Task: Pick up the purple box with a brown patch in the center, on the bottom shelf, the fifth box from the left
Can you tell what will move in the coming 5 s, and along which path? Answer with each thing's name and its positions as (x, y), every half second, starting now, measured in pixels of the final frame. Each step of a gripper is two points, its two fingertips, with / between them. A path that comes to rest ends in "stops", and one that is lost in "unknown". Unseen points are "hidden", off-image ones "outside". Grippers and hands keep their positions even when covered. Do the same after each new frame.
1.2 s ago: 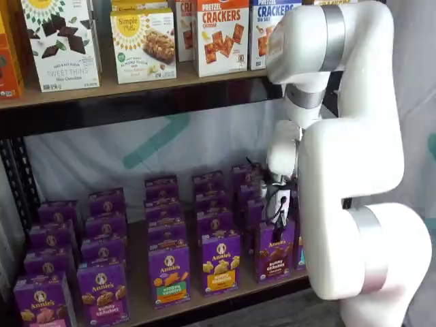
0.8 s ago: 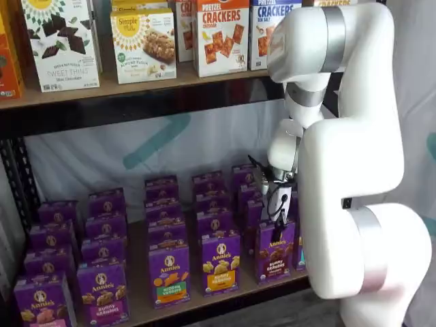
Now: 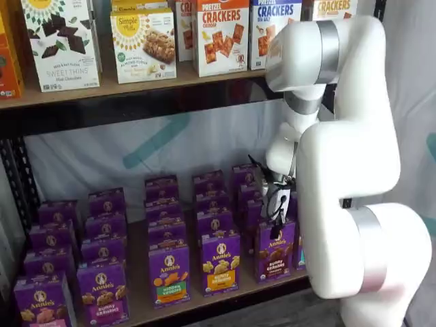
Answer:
purple chocolate Bunny Grahams box: (275, 251) (275, 251) (275, 251) (275, 251) (275, 251) (275, 251) (275, 252) (276, 254) (276, 255) (277, 259) (276, 263)
robot gripper: (274, 238)/(270, 221) (275, 240)/(271, 222) (276, 243)/(271, 224) (276, 246)/(271, 228) (276, 248)/(271, 230) (275, 247)/(271, 232) (274, 246)/(271, 235) (274, 247)/(271, 237) (274, 248)/(271, 238) (274, 250)/(271, 240) (273, 252)/(270, 242)

